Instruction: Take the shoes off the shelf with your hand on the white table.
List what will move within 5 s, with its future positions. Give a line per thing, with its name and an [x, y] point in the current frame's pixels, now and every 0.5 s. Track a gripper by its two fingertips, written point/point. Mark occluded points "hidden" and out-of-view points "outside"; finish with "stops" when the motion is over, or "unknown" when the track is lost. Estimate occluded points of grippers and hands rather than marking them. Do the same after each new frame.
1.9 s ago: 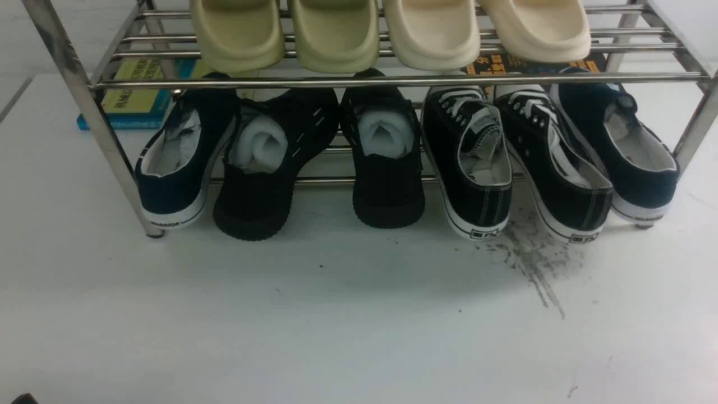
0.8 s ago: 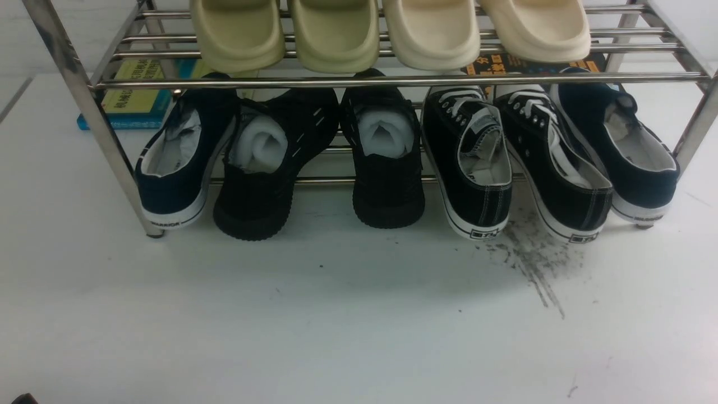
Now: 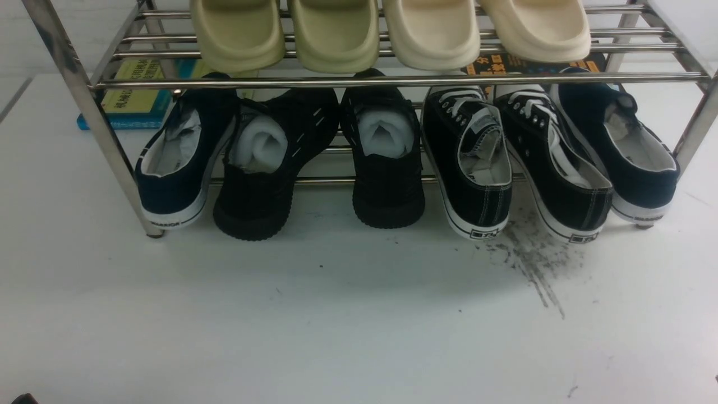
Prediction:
black canvas sneaker with white laces: [555, 163] [555, 163] [555, 163] [555, 163] [555, 163] [582, 164] [627, 168] [646, 224] [555, 335] [500, 365] [509, 336]
robot's right gripper: outside outside [713, 299]/[715, 300] [580, 175]/[623, 165] [534, 187]/[568, 175] [547, 190]/[552, 187] [623, 185]/[625, 185] [693, 290]/[696, 289] outside outside [490, 387]/[494, 386]

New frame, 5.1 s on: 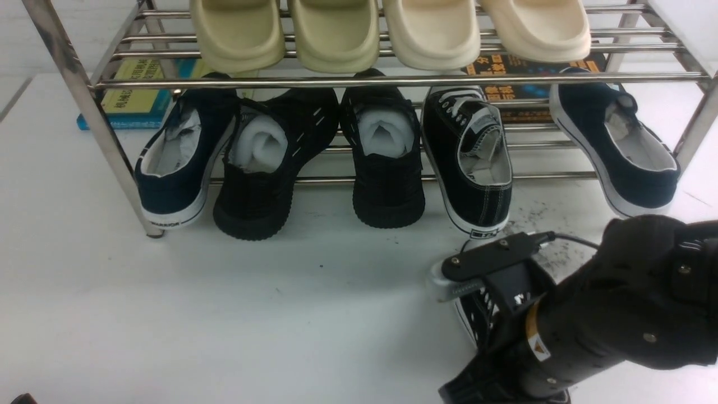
black canvas sneaker with white laces: [469, 160] [469, 160] [469, 160] [469, 160] [469, 160] [492, 212] [529, 297] [505, 343] [388, 331] [396, 321] [397, 320]
robot's right gripper: [488, 387]/[492, 386] [484, 390]/[499, 382] [486, 298]/[532, 271] [465, 180]/[512, 170] [430, 185]/[470, 171] [476, 181]/[477, 181] [581, 216]/[583, 215] [467, 401]/[469, 400] [374, 376]/[376, 374] [380, 347]/[383, 346] [345, 347]/[384, 337]

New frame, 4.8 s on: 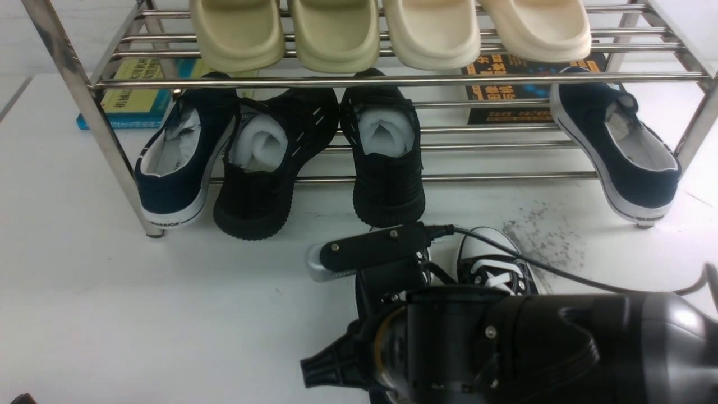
robot's right gripper: [365, 350]/[379, 346] [396, 277]/[449, 249] outside [683, 352]/[683, 351] [668, 349]/[669, 348] [671, 347]/[672, 344] [701, 367]/[704, 364] outside outside stops

